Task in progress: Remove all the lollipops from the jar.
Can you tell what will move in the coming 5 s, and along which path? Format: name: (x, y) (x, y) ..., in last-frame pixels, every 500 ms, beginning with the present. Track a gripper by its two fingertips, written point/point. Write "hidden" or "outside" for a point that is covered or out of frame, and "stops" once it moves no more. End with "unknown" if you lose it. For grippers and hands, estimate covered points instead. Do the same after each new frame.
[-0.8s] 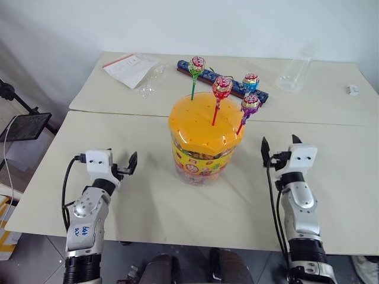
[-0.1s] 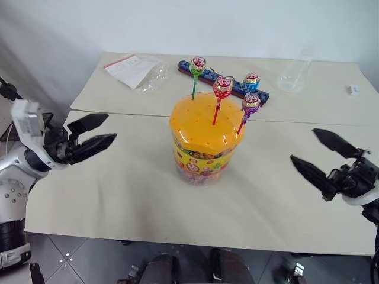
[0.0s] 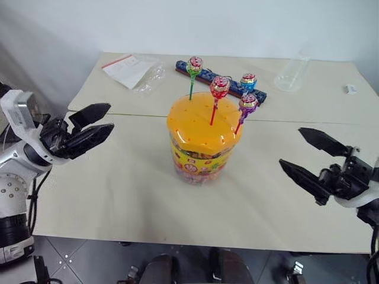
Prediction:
green lollipop: (194, 73) (201, 72) (208, 71) (206, 49) (151, 74) (101, 146) (91, 177) stops
purple lollipop: (246, 111) (253, 111) (261, 111) (265, 112) (263, 111) (263, 112) (265, 112) (265, 114) (264, 119) (285, 144) (306, 169)
blue lollipop: (246, 89) (254, 89) (262, 89) (265, 88) (263, 88) (263, 88) (264, 88) (265, 89) (274, 93) stops
red lollipop: (218, 96) (226, 96) (234, 96) (237, 96) (234, 96) (235, 96) (236, 96) (235, 97) (239, 98) stops
left gripper: (111, 105)/(114, 125) (151, 92)/(155, 108) (192, 79)/(196, 91) (207, 54)/(210, 60) (154, 79)/(156, 81) (103, 148)/(105, 150) (91, 151)/(97, 159) (109, 117)/(114, 135) (137, 99)/(138, 123) (148, 110)/(149, 139) (160, 120)/(159, 154)
right gripper: (279, 160)/(298, 129) (290, 156)/(314, 125) (301, 153)/(331, 121) (319, 152)/(352, 121) (295, 166)/(318, 123) (264, 192)/(271, 144) (266, 173)/(272, 135) (261, 151)/(270, 124) (248, 146)/(254, 135) (273, 156)/(282, 144) (298, 166)/(310, 154)

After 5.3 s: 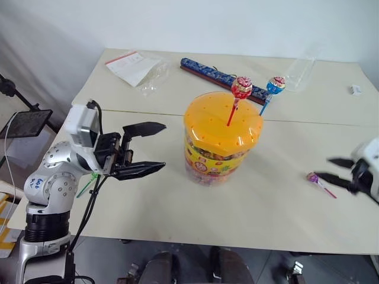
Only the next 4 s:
blue lollipop: (273, 92) (276, 92) (279, 92) (315, 110) (346, 171) (333, 175) (336, 177) (333, 176) (338, 179)
red lollipop: (239, 96) (242, 96) (246, 96) (248, 96) (241, 95) (244, 96) (249, 97) (240, 95) (329, 27)
left gripper: (166, 127)/(166, 164) (155, 108)/(157, 140) (150, 100)/(151, 127) (159, 107)/(159, 137) (174, 124)/(173, 159) (162, 100)/(163, 132) (162, 103)/(160, 127) (166, 102)/(164, 127) (173, 105)/(171, 137)
right gripper: (313, 173)/(327, 160) (288, 134)/(296, 124) (269, 113)/(272, 109) (303, 123)/(306, 120) (342, 173)/(347, 167) (298, 144)/(310, 126) (242, 127)/(247, 104) (230, 117)/(233, 112) (306, 54)/(310, 49)

